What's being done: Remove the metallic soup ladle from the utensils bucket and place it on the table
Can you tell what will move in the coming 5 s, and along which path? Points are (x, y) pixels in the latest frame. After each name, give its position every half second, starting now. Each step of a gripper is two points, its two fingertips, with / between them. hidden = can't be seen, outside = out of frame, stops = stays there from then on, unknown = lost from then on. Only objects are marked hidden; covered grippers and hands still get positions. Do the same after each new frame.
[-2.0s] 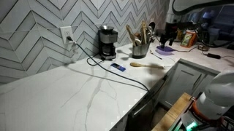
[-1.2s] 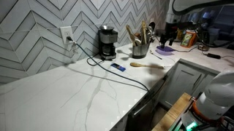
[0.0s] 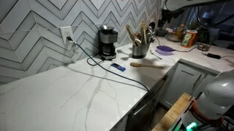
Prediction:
gripper: (168, 23)/(161, 30) (164, 19)/(156, 25) (160, 22)/(152, 27) (158, 24)/(150, 29) (155, 25)/(148, 28) (154, 26)/(148, 28) (153, 26)/(147, 29) (152, 26)/(146, 28) (150, 28)/(146, 29) (147, 28)/(147, 29) (148, 25)/(148, 25)

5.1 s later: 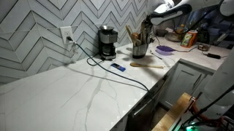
metal soup ladle: (144, 36) (145, 32) (147, 28) (149, 23) (152, 17) (156, 13) (159, 14) (160, 21) (158, 31) (152, 37) (147, 46)
gripper: (149, 25)/(148, 25) (151, 19)/(150, 20) (154, 15)/(153, 15) (158, 9)/(158, 9) (165, 4)/(164, 4) outside (175, 1)/(174, 1) (178, 10)/(178, 10) (176, 22)/(176, 22) (170, 31)/(169, 31) (162, 43)/(162, 42)

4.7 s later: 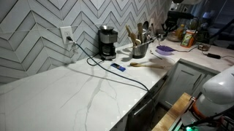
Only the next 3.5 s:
metal soup ladle: (149, 41) (146, 50) (145, 53) (145, 56) (145, 60) stops
gripper: (165, 37)/(165, 37) (161, 46)/(160, 46) (159, 53)/(158, 53) (158, 57)/(158, 56) (158, 58)/(158, 58) (159, 59)/(157, 58) (163, 55)/(155, 54) (171, 43)/(160, 43)

